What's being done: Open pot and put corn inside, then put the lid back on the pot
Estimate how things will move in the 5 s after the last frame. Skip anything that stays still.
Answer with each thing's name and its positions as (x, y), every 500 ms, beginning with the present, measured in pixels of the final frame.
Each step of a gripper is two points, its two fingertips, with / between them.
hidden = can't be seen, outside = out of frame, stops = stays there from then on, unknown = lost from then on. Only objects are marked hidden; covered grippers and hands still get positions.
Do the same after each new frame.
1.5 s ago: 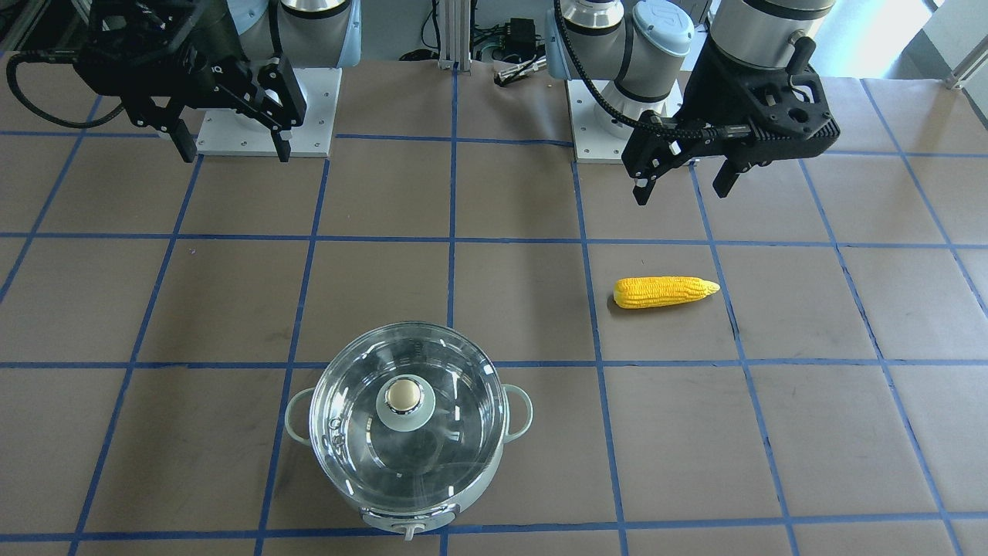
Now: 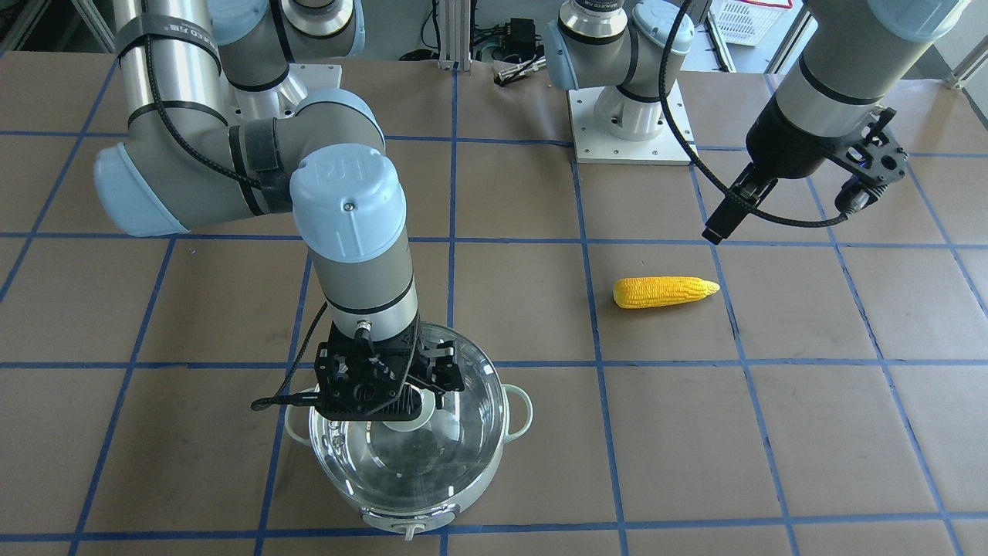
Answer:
glass pot lid with knob: (408, 414) (407, 414) (397, 407) (376, 390) (260, 269) (228, 205) (225, 199) stops
yellow corn cob: (664, 292) (664, 292) (664, 292) (664, 292) (664, 292) (664, 292) (664, 292) (664, 292) (684, 285) (711, 275) (664, 306)
robot's left gripper: (746, 196)/(711, 239) (726, 199)/(707, 251) (694, 223)/(698, 279) (671, 241)/(680, 293) (662, 247)/(671, 295) (660, 265)/(667, 312) (652, 256)/(655, 303) (654, 268)/(658, 313) (653, 276)/(656, 299) (693, 263)/(697, 289) (693, 262)/(697, 286)
robot's right gripper: (434, 404)/(359, 402) (434, 412)/(365, 411) (421, 413)/(382, 413) (397, 388)/(353, 389) (275, 250)/(227, 251) (243, 185)/(195, 186) stops

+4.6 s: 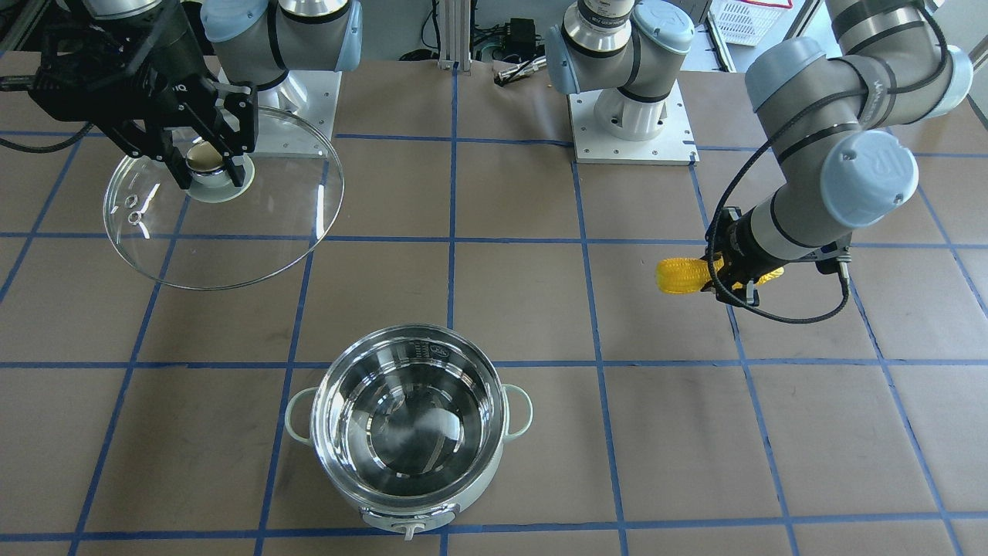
glass pot lid with knob: (224, 198) (224, 198) (224, 198) (224, 198) (224, 198) (224, 198) (222, 198) (221, 198) (221, 198) (226, 207) (304, 300)
yellow corn cob: (716, 273) (649, 314) (583, 355) (517, 392) (470, 392) (429, 394) (422, 408) (415, 417) (408, 426) stops
robot's left gripper: (702, 265)/(706, 288) (681, 263)/(685, 287) (596, 310)/(602, 337) (502, 385)/(506, 414) (440, 382)/(439, 409) (421, 386)/(419, 412) (413, 400)/(412, 423) (403, 388)/(400, 427) (406, 361)/(399, 429) (445, 336)/(424, 403) (606, 308)/(577, 367)
robot's right gripper: (239, 182)/(191, 184) (238, 182)/(191, 183) (238, 182)/(190, 184) (238, 183)/(191, 184) (238, 183)/(191, 184) (238, 183)/(190, 184) (237, 183)/(190, 184) (237, 183)/(189, 185) (236, 184)/(189, 185) (238, 189)/(191, 191) (288, 262)/(241, 265)

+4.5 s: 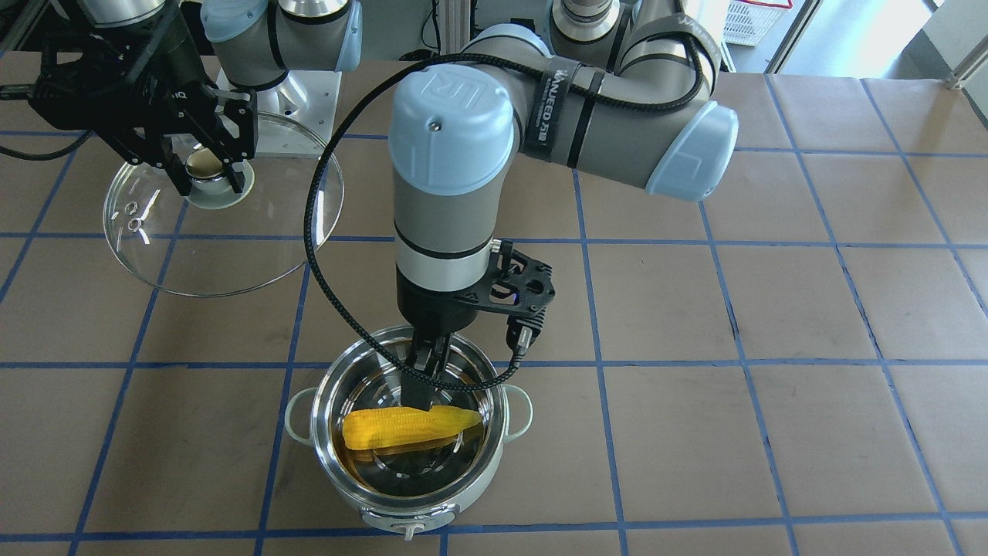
glass pot lid with knob: (224, 204) (302, 297) (380, 391) (399, 411) (404, 415) stops
robot's left gripper: (442, 336)/(422, 404) (600, 309)/(571, 368) (751, 242)/(696, 273) (787, 216)/(715, 229) (793, 221)/(719, 238) (731, 221)/(655, 232) (694, 182)/(620, 191) (695, 163)/(620, 170) (696, 158)/(620, 166) (684, 159)/(609, 163) (683, 156)/(608, 160)
robot's right gripper: (238, 189)/(191, 191) (285, 259)/(237, 262) (400, 385)/(357, 386) (415, 421)/(375, 421) (415, 415)/(375, 413) stops

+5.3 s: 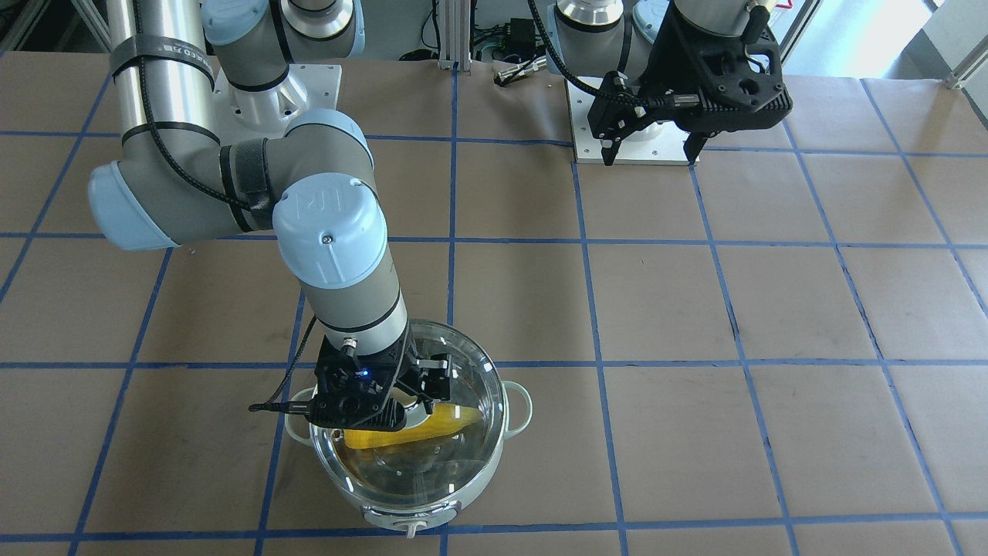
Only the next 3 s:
robot's right gripper: (422, 409)/(372, 406) (426, 392)/(352, 389) (346, 285)/(265, 281) (291, 162)/(203, 157) (285, 147)/(195, 142) stops

